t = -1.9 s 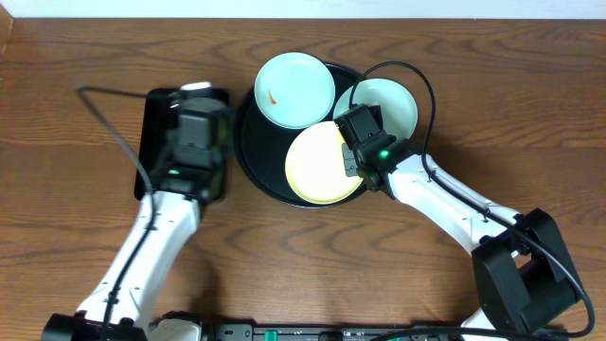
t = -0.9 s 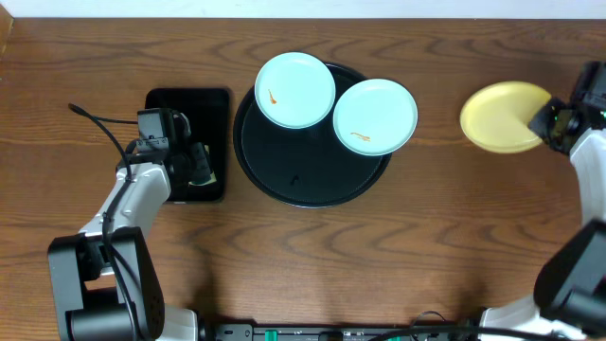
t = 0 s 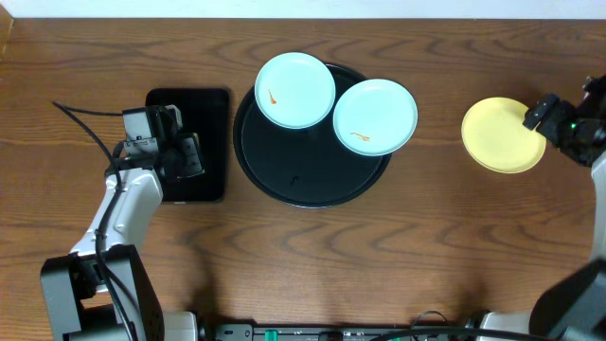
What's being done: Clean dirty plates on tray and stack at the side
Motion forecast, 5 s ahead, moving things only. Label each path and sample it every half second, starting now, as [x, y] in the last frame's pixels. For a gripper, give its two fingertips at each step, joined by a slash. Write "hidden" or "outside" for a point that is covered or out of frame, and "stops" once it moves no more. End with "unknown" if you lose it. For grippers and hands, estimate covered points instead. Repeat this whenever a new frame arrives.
yellow and green sponge: [187, 154] [186, 149] [183, 141] [183, 141] hidden hidden [169, 148] hidden hidden hidden [167, 148]
robot's left gripper: [177, 152]/[200, 149] [170, 152]/[206, 148] [189, 144]/[212, 142] [200, 138]/[202, 137] [190, 148]/[194, 148] [178, 149]/[192, 147] [167, 131]/[169, 130] [168, 144]/[173, 143] [183, 147]/[188, 146] [188, 135]/[204, 133] [155, 133]/[189, 133]
robot's right gripper: [527, 110]/[563, 135] [444, 127]/[482, 141] [410, 159]/[450, 166] stops

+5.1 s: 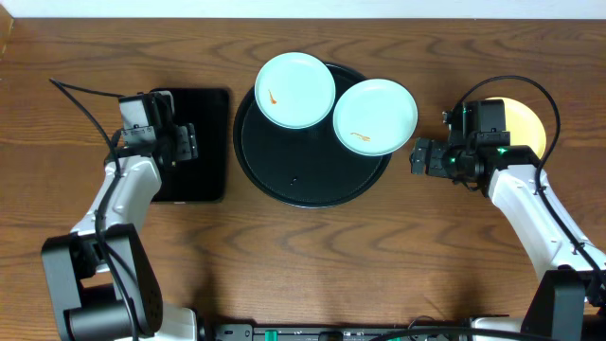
yellow and green sponge: [167, 148] hidden [166, 144] hidden hidden hidden hidden [176, 136] stops
robot's left gripper: [154, 136]/[188, 136] [154, 146]/[187, 147] [160, 150]/[188, 149] [176, 145]/[202, 145] [149, 135]/[184, 131] [151, 141]/[185, 135] [159, 154]/[187, 148] [159, 149]/[185, 144] [147, 120]/[183, 117] [157, 128]/[190, 126] [162, 131]/[188, 129]

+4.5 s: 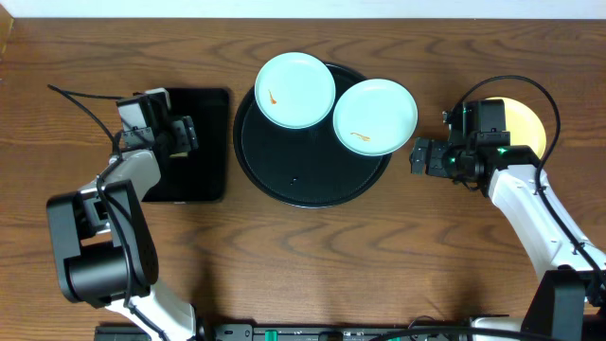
yellow and green sponge: [176, 136] [177, 138] [179, 140] [182, 145] [185, 151] [186, 151] [181, 141] [183, 144] stops
robot's left gripper: [157, 129]/[190, 126] [162, 132]/[187, 129] [168, 134]/[183, 132] [174, 148]/[200, 146] [179, 149]/[198, 148] [182, 152]/[192, 151] [173, 130]/[176, 130] [179, 141]/[182, 141] stops
robot's right gripper: [411, 155]/[453, 163] [411, 155]/[453, 163] [411, 155]/[453, 163] [411, 155]/[453, 163] [411, 155]/[453, 163] [411, 155]/[453, 162] [415, 146]/[457, 148] [410, 132]/[450, 130] [405, 106]/[444, 101] [412, 66]/[457, 50] [398, 87]/[414, 77]

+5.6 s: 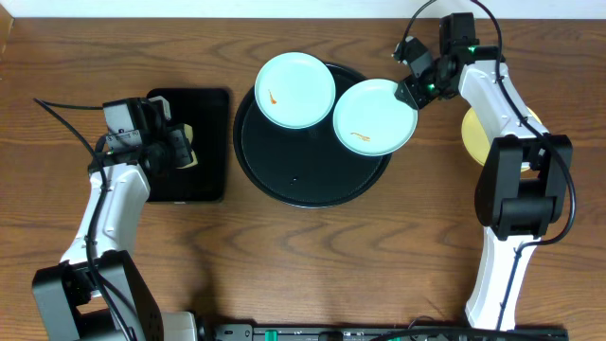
light blue plate: [375, 117] [374, 120] [373, 126] [372, 130] [363, 118] [363, 115] [369, 113] [377, 99] [376, 100] [383, 95] [389, 95]
yellow and green sponge: [185, 146] [185, 146] [185, 146] [185, 146] [186, 153] [187, 156] [187, 154] [188, 155] [188, 152] [175, 124] [177, 121]
robot's left gripper: [179, 143]/[183, 143] [178, 143]/[183, 143] [178, 143]/[183, 143] [178, 143]/[183, 143] [179, 148]/[184, 148] [183, 155]/[188, 154] [184, 152]/[188, 151] [186, 153]/[191, 152] [186, 150]/[190, 150] [176, 129]/[178, 128] [174, 119]/[177, 118]
robot's right gripper: [397, 96]/[407, 89] [404, 102]/[408, 99] [408, 115]/[408, 115] [409, 128]/[409, 128] [401, 109]/[401, 109] [404, 110]/[404, 110] [409, 108]/[409, 108] [422, 97]/[422, 97] [422, 97]/[422, 97] [424, 93]/[424, 93] [438, 94]/[438, 94]

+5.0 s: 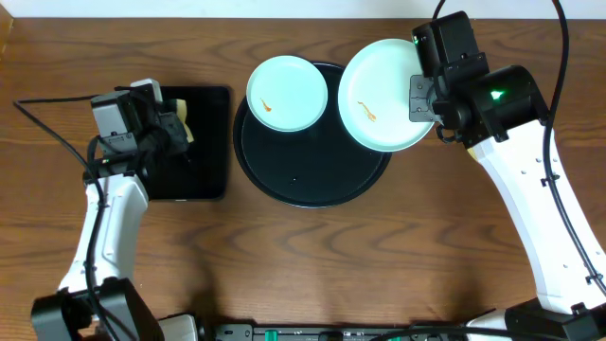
light blue plate: [389, 95] [376, 114] [366, 124] [361, 132] [353, 152] [350, 156] stops
yellow and green sponge: [177, 121] [176, 124] [187, 123] [231, 121] [294, 135] [325, 148] [339, 163] [343, 169] [342, 170] [340, 167] [340, 165]
robot's left gripper: [174, 119]/[177, 118] [178, 122]/[181, 122] [172, 123]/[175, 122] [228, 116]/[230, 116] [296, 130]/[299, 130] [328, 144]/[330, 145] [339, 160]/[341, 160] [342, 167]/[344, 168] [339, 168]/[341, 169] [336, 164]/[339, 165] [339, 161]/[341, 162]
robot's right gripper: [438, 94]/[438, 94] [426, 119]/[426, 119] [407, 134]/[407, 134] [405, 148]/[405, 148] [394, 163]/[394, 163] [388, 170]/[388, 170] stops

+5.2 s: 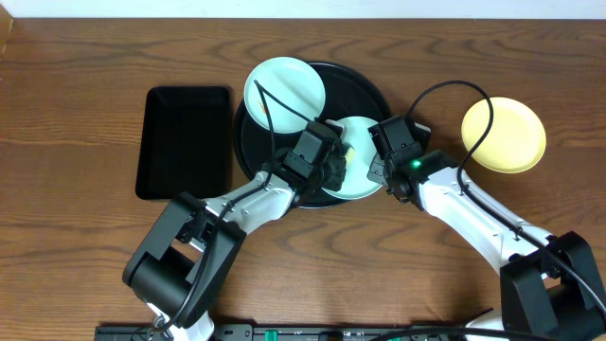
light blue plate: [349, 157] [349, 157] [349, 157] [349, 157] [349, 157] [349, 158] [349, 158] [345, 156] [342, 148] [343, 115] [345, 92]
yellow and green sponge: [341, 164] [338, 161] [337, 158] [336, 154] [334, 150] [333, 142] [332, 134] hidden [185, 131] [188, 143] [191, 152]
robot's left gripper: [339, 161]/[341, 162] [335, 157]/[337, 158] [335, 154]/[338, 155] [332, 150]/[335, 151] [331, 144]/[334, 145] [330, 138]/[332, 139] [329, 127]/[332, 128] [305, 83]/[308, 84] [190, 122]/[193, 121] [186, 145]/[189, 144] [187, 149]/[190, 149]
robot's right gripper: [389, 169]/[389, 169] [389, 170]/[389, 170] [389, 169]/[389, 169] [389, 169]/[389, 169] [389, 169]/[389, 169] [389, 169]/[389, 169] [388, 169]/[388, 169] [386, 168]/[386, 168] [385, 158]/[385, 158] [391, 90]/[391, 90] [368, 91]/[368, 91]

